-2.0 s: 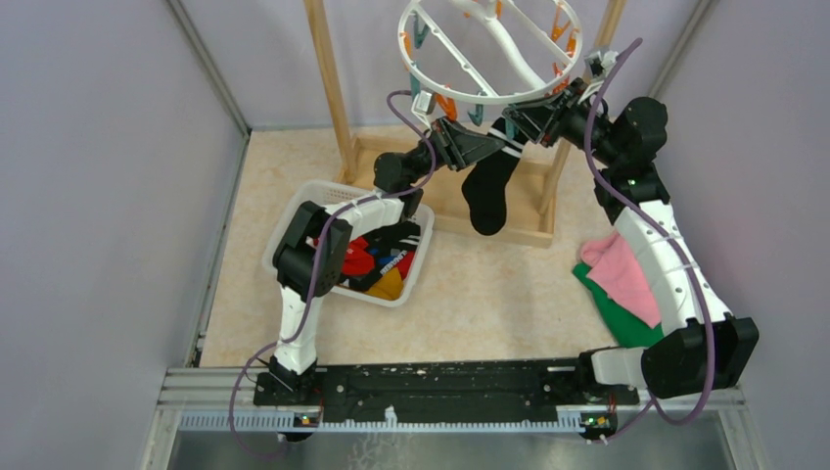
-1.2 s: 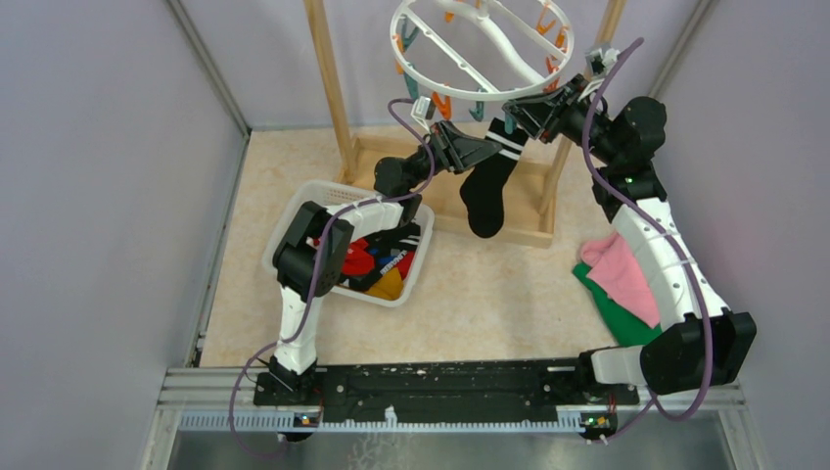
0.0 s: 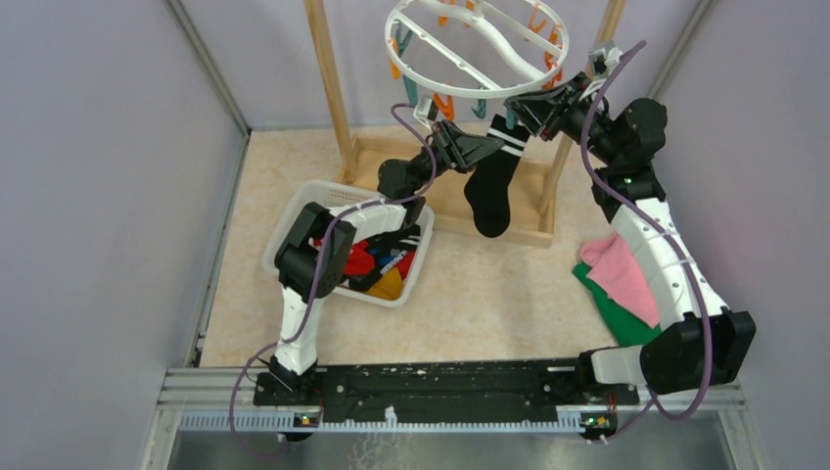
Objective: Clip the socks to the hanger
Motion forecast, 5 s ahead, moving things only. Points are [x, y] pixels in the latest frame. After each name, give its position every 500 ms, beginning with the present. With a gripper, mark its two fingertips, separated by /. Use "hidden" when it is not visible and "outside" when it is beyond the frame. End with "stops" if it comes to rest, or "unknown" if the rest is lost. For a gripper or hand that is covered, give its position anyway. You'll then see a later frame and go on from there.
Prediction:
black sock with white stripes: [492, 179] [488, 197] [485, 214] [474, 205] [477, 200] [482, 192] [468, 175] [466, 217] [482, 202] [497, 206] [493, 194]
white round clip hanger: [476, 36] [475, 38] [475, 39] [481, 41] [486, 42] [487, 38] [494, 34] stops
robot's left gripper: [503, 140]/[503, 140] [504, 141]/[504, 141] [504, 190]/[504, 190] [503, 164]/[503, 164] [496, 162]/[496, 162] [486, 153]/[486, 153] [473, 151]/[473, 151] [474, 187]/[474, 187] [494, 180]/[494, 180] [511, 168]/[511, 168] [505, 160]/[505, 160]
robot's right gripper: [507, 99]/[511, 96] [509, 97]/[514, 93] [505, 103]/[509, 100] [508, 103]/[511, 99] [515, 104]/[519, 103] stops

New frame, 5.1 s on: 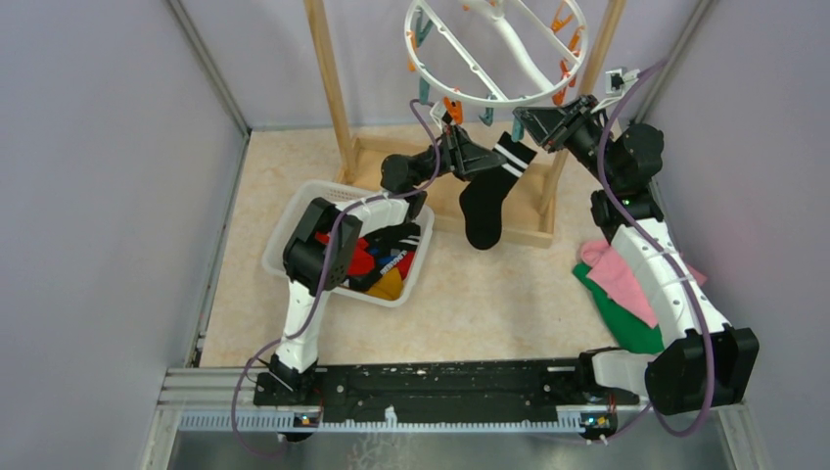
black sock with white stripes: [492, 191] [492, 184] [493, 184] [494, 183] [494, 181] [508, 177] [495, 169] [479, 166] [482, 162] [501, 169] [497, 168]
black sock with white stripes: [393, 236] [393, 236] [393, 236] [393, 236] [393, 236] [393, 236] [393, 236] [393, 236] [393, 236] [394, 231] [388, 208]
robot's left gripper: [506, 158]/[506, 158] [506, 154]/[506, 154] [506, 148]/[506, 148] [507, 145]/[507, 145] [507, 144]/[507, 144] [505, 176]/[498, 167] [477, 207]/[476, 211] [409, 210]/[427, 216] [385, 222]/[395, 222] [383, 223]/[401, 216] [389, 199]/[389, 199]
robot's right gripper: [517, 109]/[520, 108] [518, 108]/[521, 108] [520, 108]/[523, 108] [519, 108]/[521, 108] [517, 109]/[523, 111] [509, 118]/[530, 120] [525, 177]/[555, 160] [517, 236]/[544, 218] [515, 244]/[540, 224] stops

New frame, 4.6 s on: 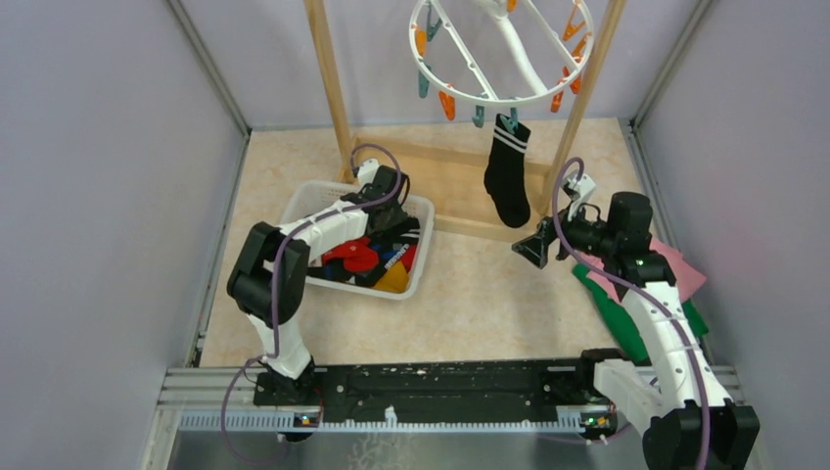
black sock with white stripes: [394, 229] [385, 200] [417, 197] [443, 217] [451, 229] [466, 274] [471, 241] [476, 249] [475, 248] [464, 241] [462, 259]
robot's left gripper: [389, 219]/[396, 216] [386, 191]/[386, 191] [412, 185]/[412, 185] [446, 199]/[446, 199] [437, 207]/[445, 204] [411, 218]/[426, 247] [446, 233]/[457, 270] [456, 216]/[467, 244] [471, 232]/[471, 232] [454, 226]/[454, 226] [461, 241]/[461, 241]
robot's right gripper: [513, 245]/[537, 226] [511, 247]/[533, 225] [486, 274]/[492, 231] [462, 241]/[477, 207] [461, 238]/[461, 237] [465, 244]/[465, 243] [476, 228]/[476, 227] [477, 227]/[477, 226] [477, 228]/[478, 227] [479, 242]/[485, 228] [490, 260]/[497, 217]

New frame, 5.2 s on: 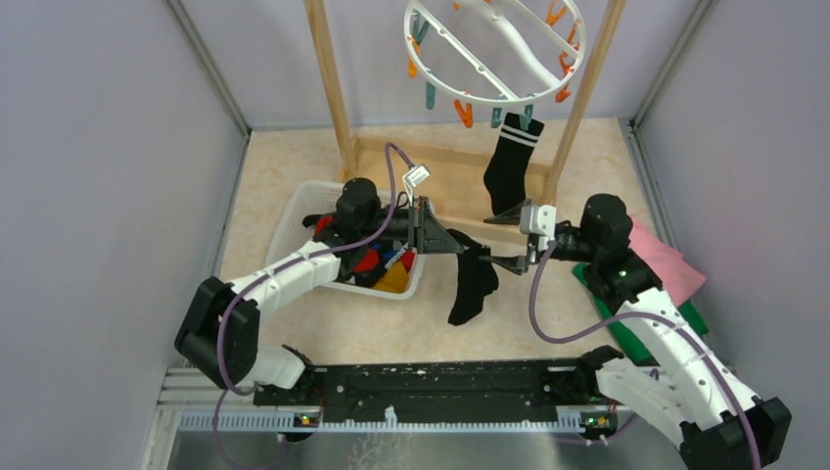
black sock with white stripes: [472, 277] [472, 261] [482, 252] [483, 266] [482, 259] [482, 257] [482, 255] [483, 260] [483, 257] [471, 253] [465, 254]
robot's left gripper: [463, 248]/[463, 248] [465, 249]/[465, 249] [455, 244]/[457, 259] [435, 223]/[443, 258] [462, 227]/[465, 243] [461, 227]/[463, 239] [458, 230]/[461, 251] [462, 233]/[464, 245] [464, 237]/[464, 237] [457, 233]/[457, 233] [457, 231]/[457, 231]
robot's right gripper: [479, 255]/[483, 222] [473, 237]/[474, 227] [475, 232]/[475, 230] [482, 234]/[482, 233] [480, 233]/[480, 232] [480, 233]/[480, 231] [480, 231]/[480, 230] [480, 230]/[480, 228] [479, 229]/[480, 228] [484, 232]/[493, 204] [482, 194]/[503, 162]

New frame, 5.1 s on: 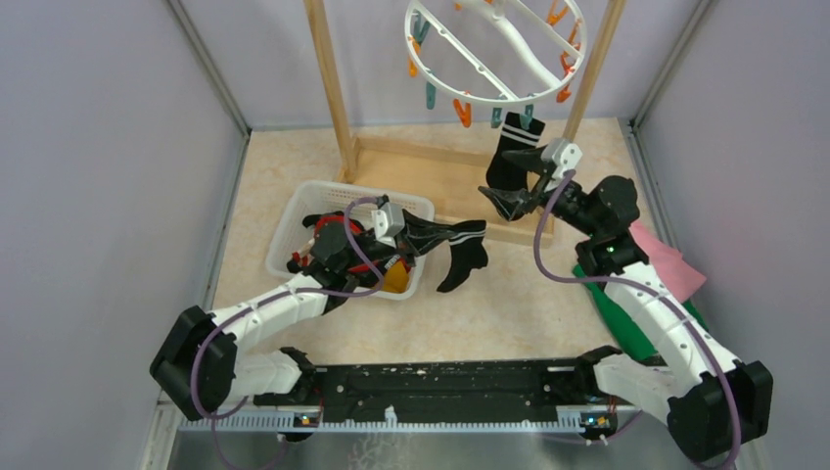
black sock with white stripes: [512, 161] [514, 165] [523, 157] [527, 156] [531, 156] [532, 158] [527, 157] [520, 158] [532, 152] stops
robot's right gripper: [480, 184]/[502, 153] [482, 149]/[507, 119] [479, 132]/[505, 103] [478, 128]/[502, 100] [490, 120]/[516, 94] [493, 127]/[517, 100] [495, 129]/[519, 102] [492, 129]/[514, 104] [486, 123]/[510, 96] stops

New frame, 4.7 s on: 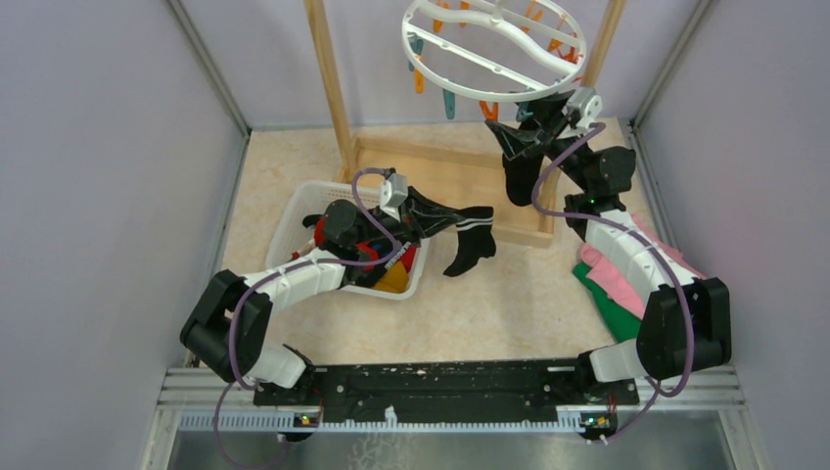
robot's left gripper: [465, 215]/[465, 215] [465, 215]/[465, 215] [465, 215]/[465, 215] [465, 215]/[465, 215] [465, 215]/[465, 215] [466, 214]/[466, 214] [466, 214]/[466, 214] [466, 212]/[466, 212] [468, 208]/[468, 208] [467, 210]/[467, 210] [482, 202]/[482, 202]
robot's right gripper: [486, 118]/[507, 94] [489, 118]/[510, 92] [492, 121]/[512, 95] [495, 121]/[516, 97] [497, 121]/[517, 97] [499, 135]/[520, 105] [500, 140]/[518, 108] [499, 131]/[515, 102] [501, 125]/[514, 102] [507, 163]/[525, 131] [507, 215]/[519, 180]

